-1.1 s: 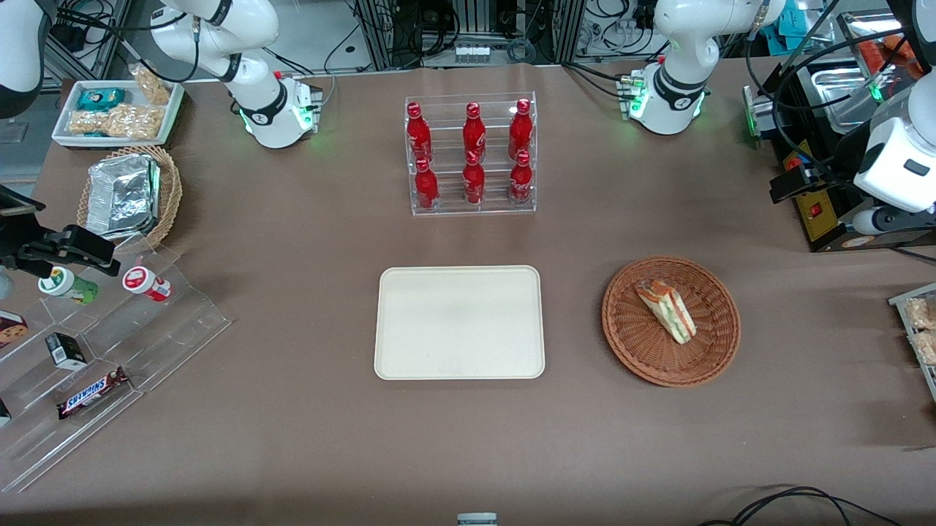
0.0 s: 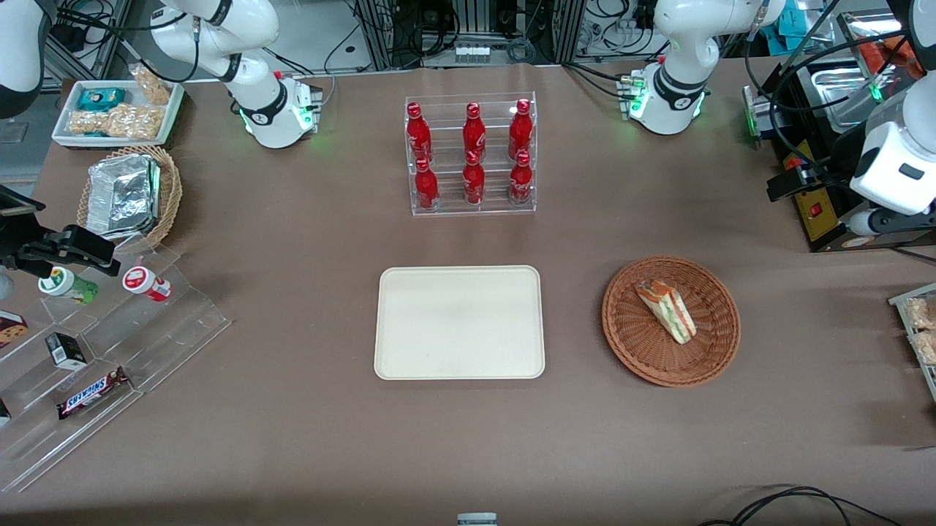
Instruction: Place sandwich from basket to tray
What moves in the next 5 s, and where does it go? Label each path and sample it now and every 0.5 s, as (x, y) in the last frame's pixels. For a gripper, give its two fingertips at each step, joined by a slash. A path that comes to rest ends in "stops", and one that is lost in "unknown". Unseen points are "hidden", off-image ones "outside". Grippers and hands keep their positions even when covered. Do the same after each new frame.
wrapped triangular sandwich: (667, 311) (667, 311) (667, 311) (667, 311) (667, 311) (659, 307) (643, 298) (626, 290) (558, 294) (479, 314) (455, 323)
gripper: (772, 195)/(830, 179) (707, 212)/(759, 202) (662, 265)/(704, 245) (655, 296)/(692, 273) (647, 316)/(680, 294) (648, 313)/(670, 296) (664, 305)/(671, 300) (654, 277)/(661, 274) (553, 267)/(560, 267) (462, 287)/(471, 288) (444, 300)/(457, 301)

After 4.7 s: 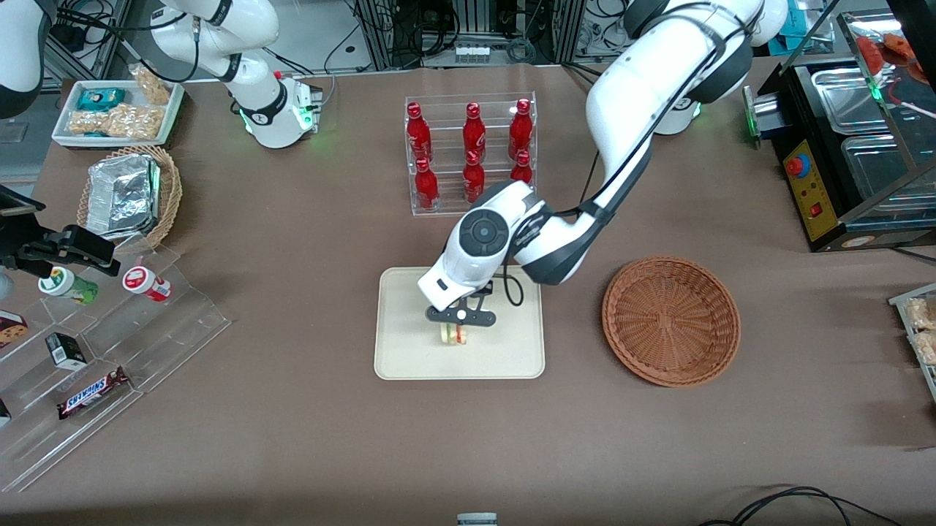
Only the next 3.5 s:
gripper: (449, 295)/(458, 296) (440, 301)/(461, 301) (448, 293)/(490, 290) (593, 235)/(646, 221) (720, 175)/(778, 157) (765, 183)/(823, 167) (765, 170)/(823, 153) (769, 172)/(828, 154)

